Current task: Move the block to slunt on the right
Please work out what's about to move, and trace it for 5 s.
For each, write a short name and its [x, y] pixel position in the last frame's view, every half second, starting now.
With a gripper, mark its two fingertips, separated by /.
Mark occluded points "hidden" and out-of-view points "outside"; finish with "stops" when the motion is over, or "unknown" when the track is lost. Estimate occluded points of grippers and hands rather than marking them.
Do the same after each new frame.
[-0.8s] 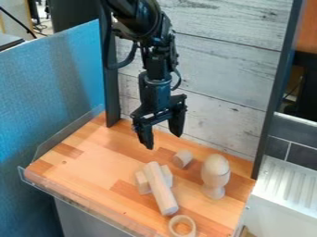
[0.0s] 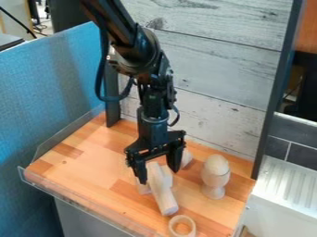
long wooden hexagonal block: [161, 189] [161, 189] [161, 189] [160, 185] [157, 166] [155, 158] [156, 166] [154, 168] [152, 170] [151, 171] [152, 177]
wooden arch block: [154, 180] [154, 180] [154, 180] [154, 180] [154, 180] [154, 180] [155, 184] [154, 185] stops
black robot gripper: [144, 184]/[176, 172] [148, 186]/[179, 174] [150, 195]/[177, 186] [152, 198]/[174, 190] [149, 178]/[169, 170] [148, 170]/[167, 161] [147, 178]/[167, 171] [144, 179]/[165, 172] [141, 179]/[164, 174] [139, 180]/[162, 175] [136, 181]/[166, 176]

